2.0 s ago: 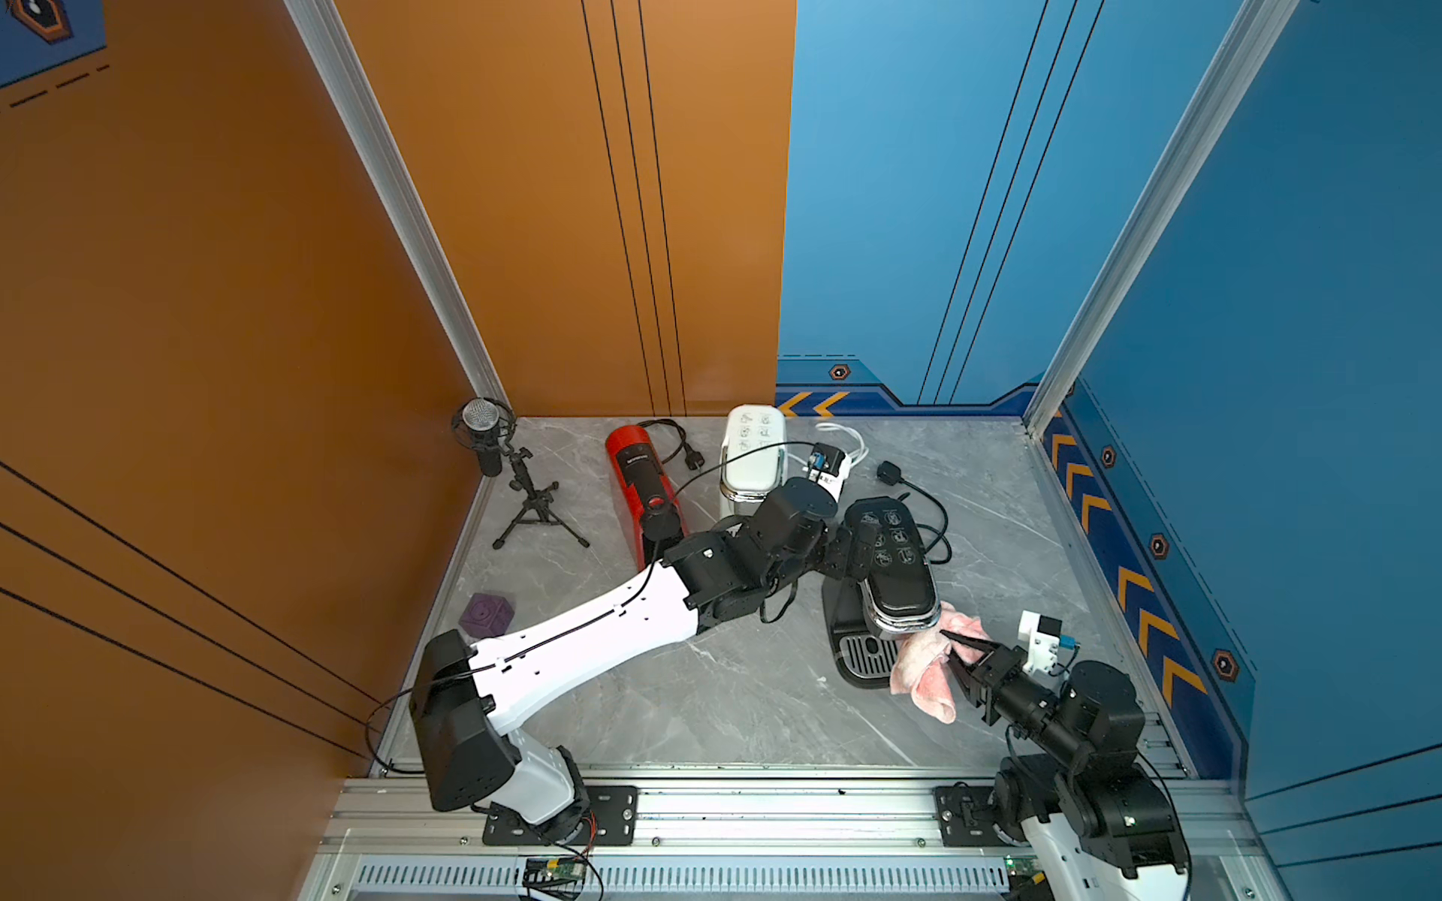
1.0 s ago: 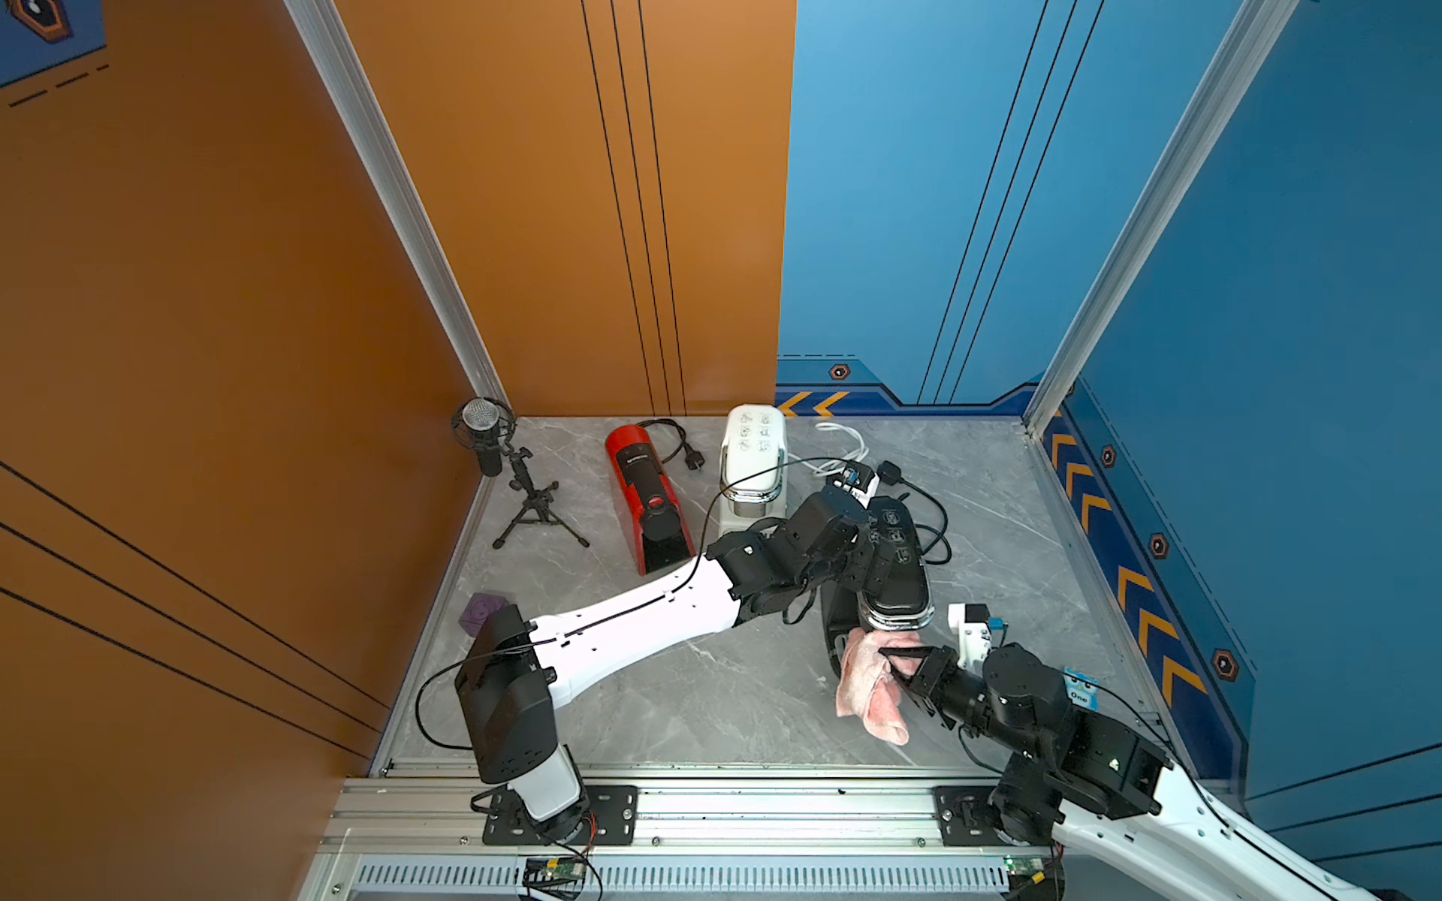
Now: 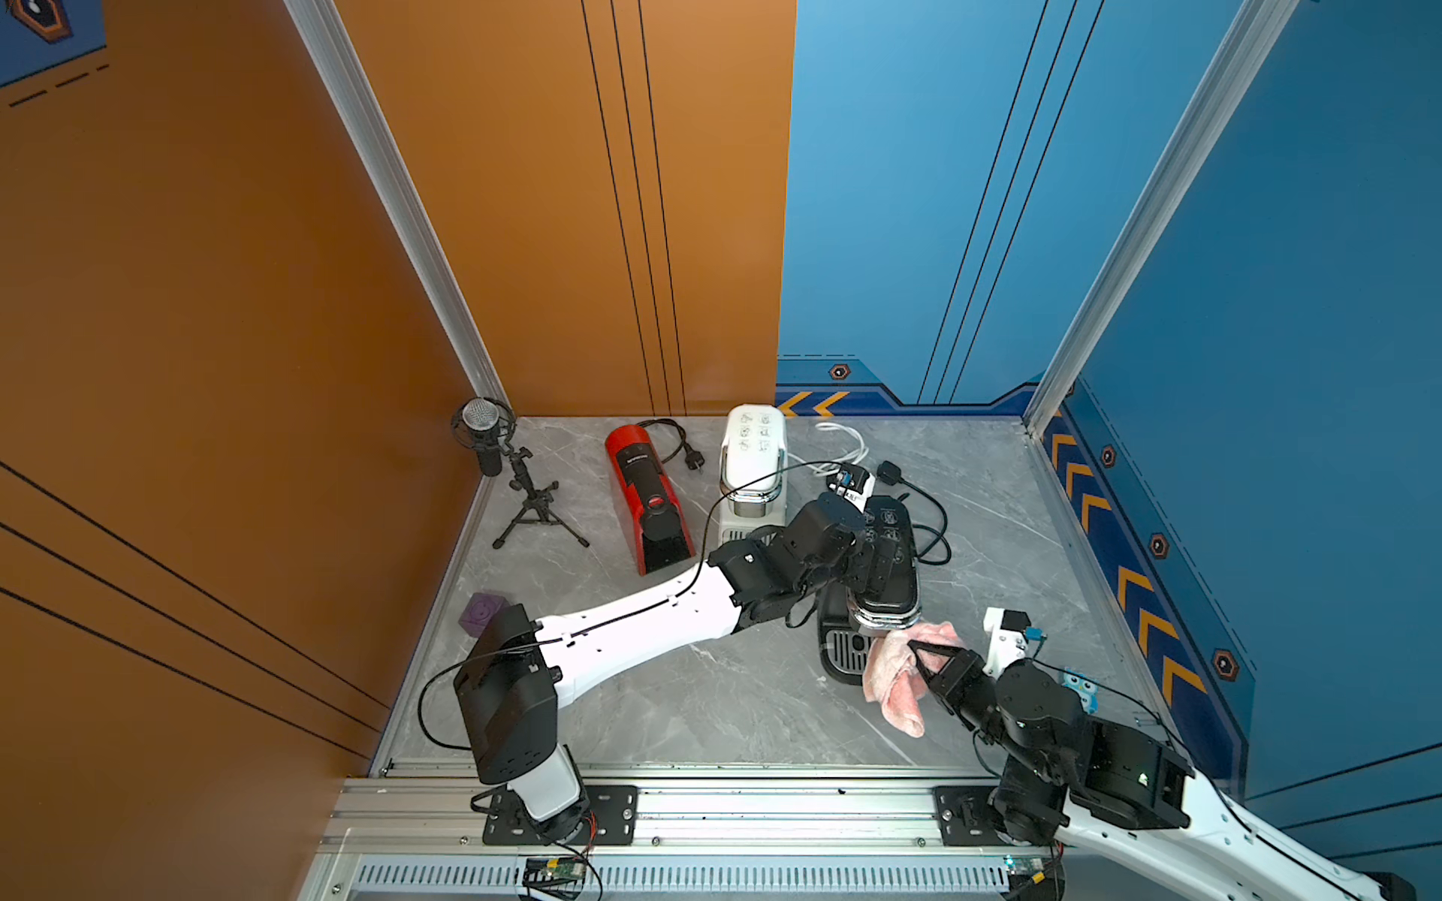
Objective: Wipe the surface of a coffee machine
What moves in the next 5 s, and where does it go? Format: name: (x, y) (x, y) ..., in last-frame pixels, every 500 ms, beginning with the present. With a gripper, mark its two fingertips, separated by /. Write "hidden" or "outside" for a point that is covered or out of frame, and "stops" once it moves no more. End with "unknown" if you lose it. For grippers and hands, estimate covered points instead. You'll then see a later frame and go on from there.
pink cloth: (908, 671) (893, 660) (879, 649) (876, 640) (893, 633) (903, 632) (889, 640) (865, 637) (842, 634) (863, 633) (874, 632)
robot's right gripper: (909, 646)/(912, 651) (910, 641)/(913, 647) (881, 625)/(884, 630) (882, 607)/(885, 612) (891, 599)/(895, 603) (912, 613)/(914, 617) (887, 621)/(890, 625) (882, 613)/(884, 617) (854, 612)/(857, 615) (857, 609)/(860, 612) (910, 598)/(913, 602)

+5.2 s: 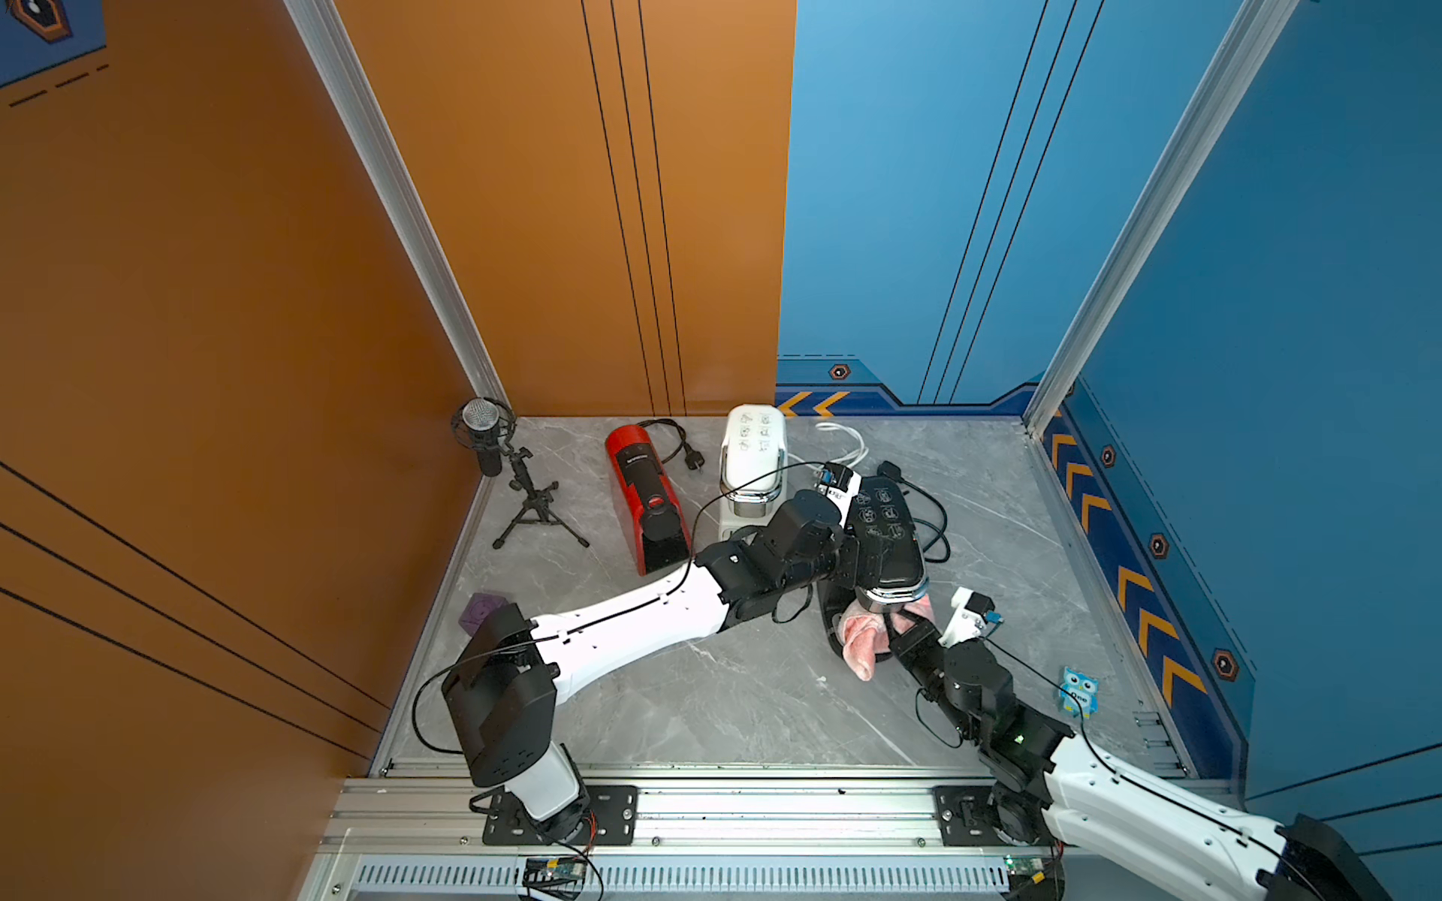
pink cloth: (874, 631) (858, 633) (855, 627) (851, 621) (847, 615) (862, 613) (869, 614) (846, 611) (838, 610) (854, 609) (816, 599)
robot's right gripper: (887, 606)/(890, 610) (872, 606)/(875, 610) (908, 598)/(910, 603) (873, 593)/(876, 597) (870, 593)/(872, 598) (906, 585)/(907, 591) (900, 591)/(902, 597) (853, 593)/(855, 598) (856, 591)/(858, 597) (885, 587)/(887, 592) (835, 585)/(838, 590)

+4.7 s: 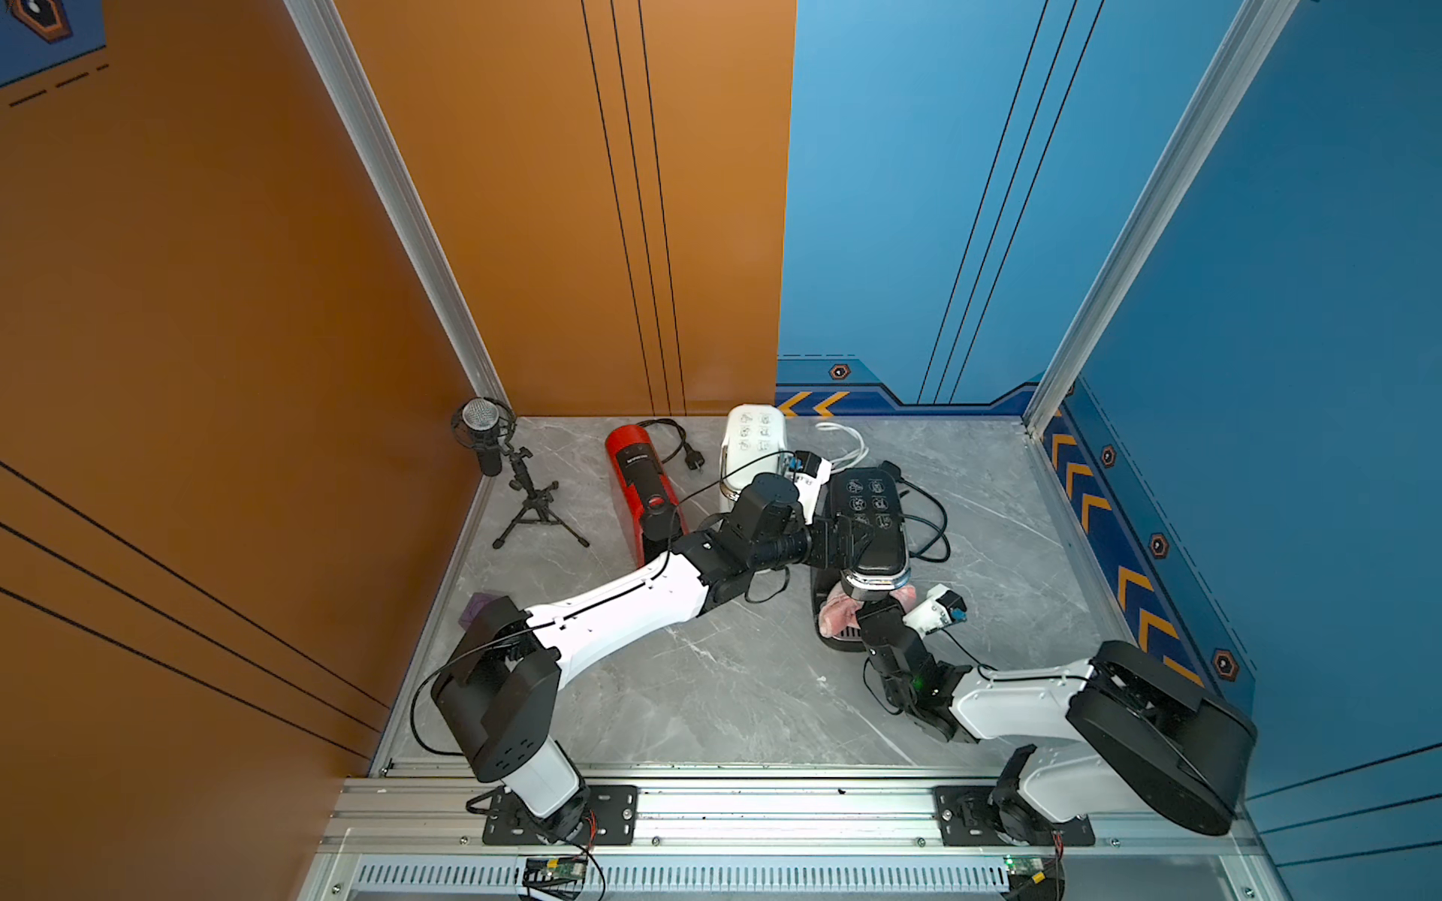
pink cloth: (858, 608) (825, 605) (864, 624) (861, 633) (863, 634) (879, 636) (847, 639) (837, 649) (740, 668) stops
robot's left gripper: (828, 525)/(871, 534) (827, 525)/(869, 534) (824, 528)/(866, 537) (824, 528)/(866, 537) (821, 531)/(863, 540) (820, 532)/(863, 540) (807, 541)/(851, 549) (702, 554)/(757, 564) (582, 577)/(638, 561) stops
robot's right gripper: (873, 589)/(876, 594) (830, 588)/(832, 594) (892, 620)/(895, 626) (851, 615)/(856, 620) (879, 628)/(884, 633) (891, 624)/(897, 629) (849, 623)/(855, 627) (852, 618)/(860, 621) (709, 639)/(730, 634) (707, 642)/(758, 629) (718, 628)/(774, 612)

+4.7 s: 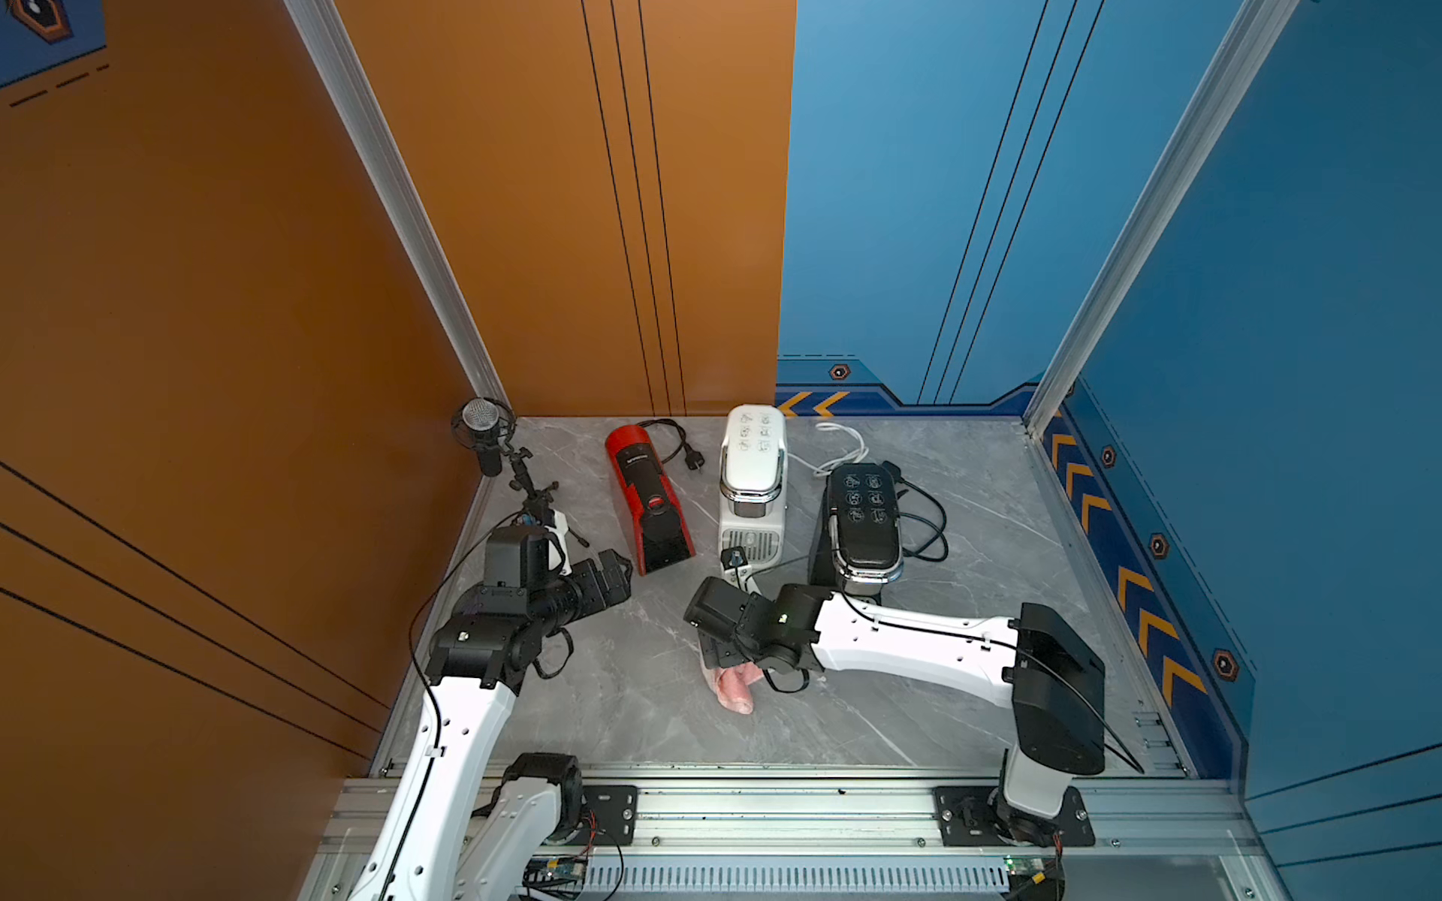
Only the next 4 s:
robot's left gripper: (575, 586)/(629, 565) (579, 585)/(633, 566) (524, 560)/(593, 554) (536, 577)/(594, 566) (552, 558)/(606, 550) (560, 544)/(615, 540) stops
robot's right gripper: (710, 635)/(765, 621) (731, 626)/(789, 606) (798, 519)/(880, 491) (980, 491)/(1066, 495) (973, 518)/(1042, 524) (950, 532)/(1011, 537) (938, 550)/(995, 556) (945, 537)/(1002, 545) (945, 537)/(1002, 545)

